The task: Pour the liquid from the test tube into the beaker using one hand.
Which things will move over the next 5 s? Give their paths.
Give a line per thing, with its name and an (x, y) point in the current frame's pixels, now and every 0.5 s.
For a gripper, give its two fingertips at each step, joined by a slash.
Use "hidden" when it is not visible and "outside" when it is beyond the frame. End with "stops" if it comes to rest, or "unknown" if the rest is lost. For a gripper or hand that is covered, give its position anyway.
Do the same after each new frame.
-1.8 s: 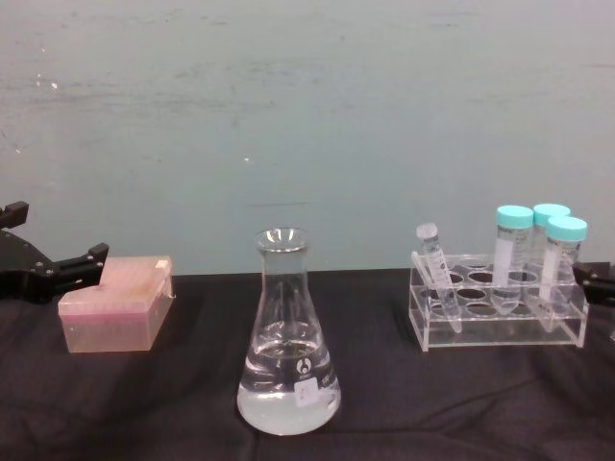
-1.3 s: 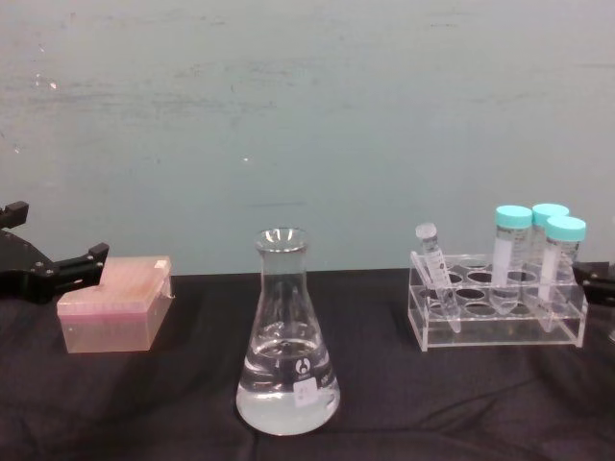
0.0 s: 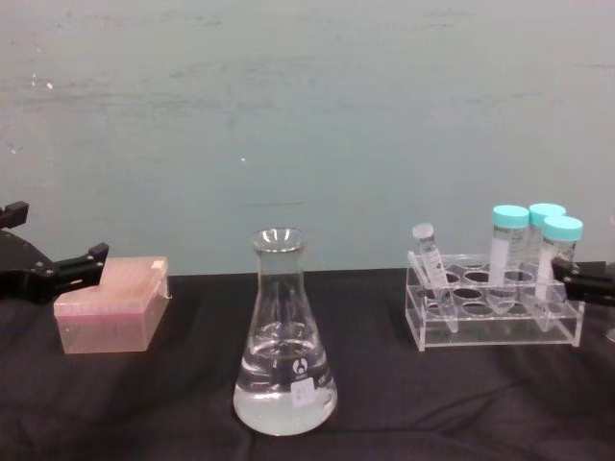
right gripper: (556, 266)/(613, 218) (484, 239)/(544, 191) (434, 229)/(493, 182) (412, 249)/(468, 205) (405, 268)/(460, 224) (402, 272)/(456, 228) (397, 273)/(450, 229) (395, 273)/(447, 230) (401, 267)/(443, 235) (411, 259)/(440, 243) (415, 256)/(440, 245)

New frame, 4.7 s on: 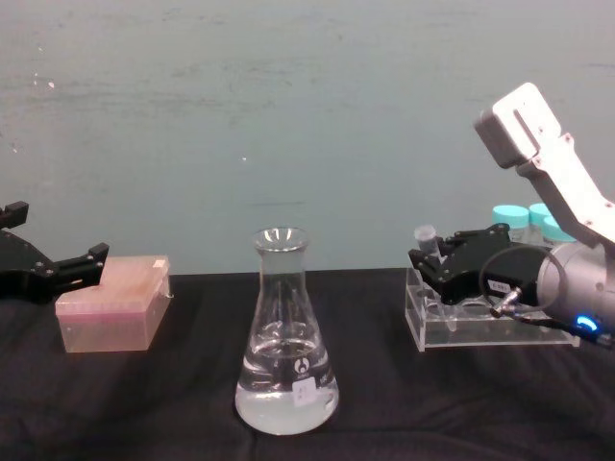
small clear test tube: (438, 278) (439, 277) (440, 276) (415, 246) (383, 209) (351, 173) (349, 177) (353, 191) (350, 200) (342, 196) (341, 188)
right gripper: (414, 256)/(439, 245) (415, 256)/(440, 244) (416, 256)/(442, 244) (390, 227)/(417, 214) (357, 191)/(385, 176) (325, 155)/(353, 138) (321, 165)/(347, 145) (324, 186)/(348, 162) (320, 200)/(339, 173) (308, 200)/(321, 171) (306, 194)/(314, 166)

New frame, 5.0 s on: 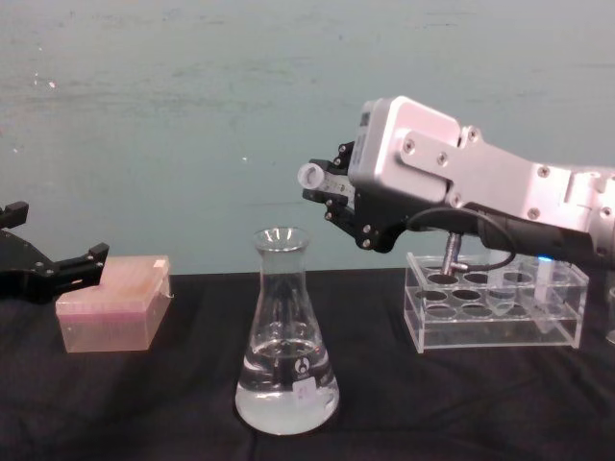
small clear test tube: (341, 188) (338, 187) (335, 188) (333, 184) (329, 185) (326, 186) stops
right gripper: (306, 194)/(314, 166) (301, 196)/(307, 167) (298, 200)/(302, 170) (295, 198)/(298, 168) (292, 200)/(294, 169) (291, 203)/(291, 172) stops

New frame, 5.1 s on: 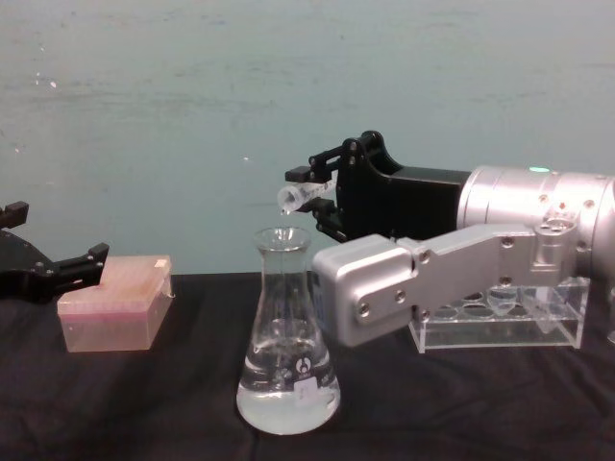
small clear test tube: (322, 185) (323, 185) (322, 190) (321, 188) (343, 158) (393, 152) (440, 181) (458, 195) (456, 200) (446, 214) (440, 230)
right gripper: (293, 206)/(288, 176) (296, 206)/(290, 177) (300, 210)/(290, 182) (297, 207)/(289, 179) (312, 164)/(316, 136) (367, 136)/(394, 118) (421, 156)/(453, 146) (440, 169)/(473, 161) (439, 174)/(471, 166) (429, 189)/(459, 181) (424, 205)/(453, 197)

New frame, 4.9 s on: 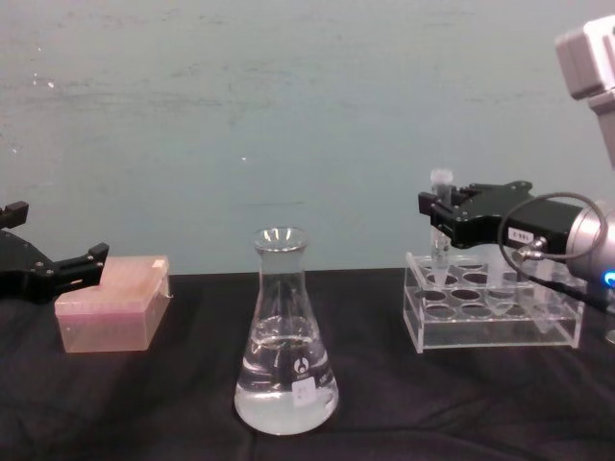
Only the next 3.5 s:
small clear test tube: (440, 228) (442, 238) (442, 247) (441, 253) (444, 257) (445, 258) (441, 275) (438, 275)
right gripper: (424, 203)/(453, 195) (425, 213)/(453, 206) (425, 222)/(453, 214) (423, 228)/(451, 220) (427, 233)/(455, 226) (428, 234)/(455, 227) (414, 239)/(453, 220) (406, 245)/(463, 215)

